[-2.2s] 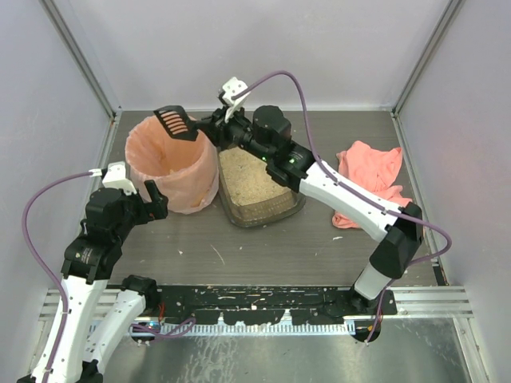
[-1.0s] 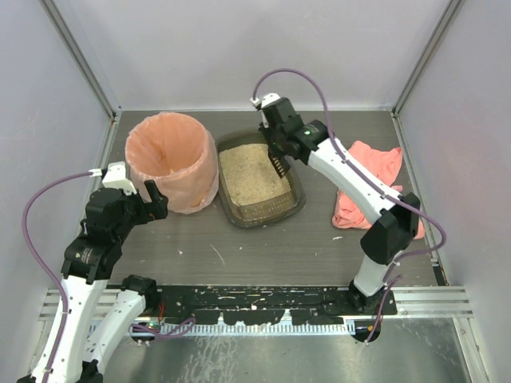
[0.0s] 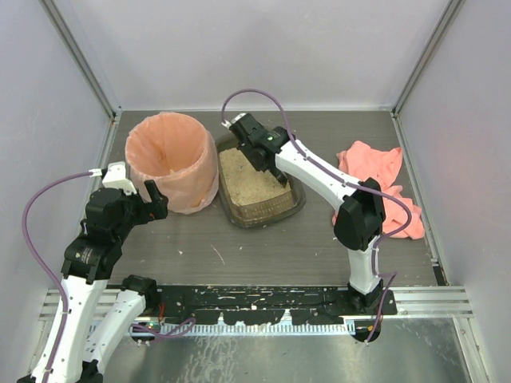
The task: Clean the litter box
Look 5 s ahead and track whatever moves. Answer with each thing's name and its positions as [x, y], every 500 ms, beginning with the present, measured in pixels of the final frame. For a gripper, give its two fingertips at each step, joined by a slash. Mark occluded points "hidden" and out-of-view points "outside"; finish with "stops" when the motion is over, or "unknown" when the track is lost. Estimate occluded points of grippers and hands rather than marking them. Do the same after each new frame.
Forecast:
black slotted litter scoop: [275, 170] [273, 164] [269, 164] [265, 171] [256, 182] [251, 189] [243, 193] [232, 197] [230, 198] [241, 194] [247, 180]
dark litter box with beige litter: [259, 179] [259, 179] [259, 179] [259, 179] [254, 181] [251, 182] [243, 185] [233, 188] stops
bin with orange liner: [172, 162] [172, 162] [172, 162] [172, 162] [168, 163] [165, 163] [158, 163] [149, 164] stops
robot's right gripper: [263, 163]/[267, 160] [268, 155]/[272, 153] [267, 154]/[271, 152] [266, 159]/[270, 159] [264, 174]/[268, 174] [262, 183]/[265, 184] [252, 188]/[255, 189] [240, 191]/[243, 193] [245, 191]/[247, 193] [255, 188]/[257, 190] [267, 175]/[268, 177]

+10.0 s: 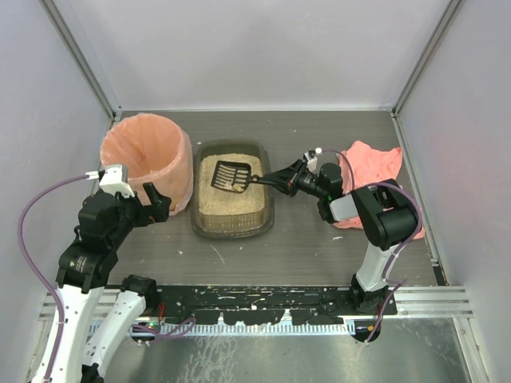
black slotted litter scoop: [241, 177] [240, 177] [239, 154] [230, 107] [173, 122] [163, 124] [155, 125] [177, 138] [210, 154] [242, 171] [252, 190]
small beige litter clump: [236, 188] [235, 188] [234, 164] [225, 119] [170, 134] hidden hidden hidden hidden hidden hidden
robot's left gripper: [139, 202]/[169, 198] [136, 203]/[167, 199] [128, 206]/[159, 201] [119, 209]/[151, 201] [115, 211]/[147, 202] [115, 211]/[147, 202] [115, 211]/[147, 202] [116, 211]/[147, 202] [124, 210]/[155, 203] [130, 209]/[161, 202] [129, 209]/[160, 202]
robot's right gripper: [264, 176]/[265, 179] [263, 173]/[264, 175] [263, 150]/[264, 152] [256, 108]/[257, 111] [196, 118]/[198, 120] [175, 111]/[177, 109] [166, 126]/[168, 122] [179, 116]/[182, 112] [251, 128]/[254, 129] [267, 167]/[269, 168] [264, 186]/[269, 188]

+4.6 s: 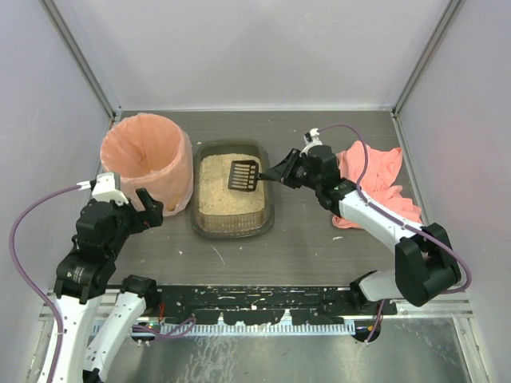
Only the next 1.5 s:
black slotted litter scoop: [252, 176] [252, 194] [249, 197] [247, 200]
robot's right gripper: [267, 173]/[270, 174] [264, 186]/[271, 188] [271, 184]/[290, 187] [309, 180]/[338, 180]

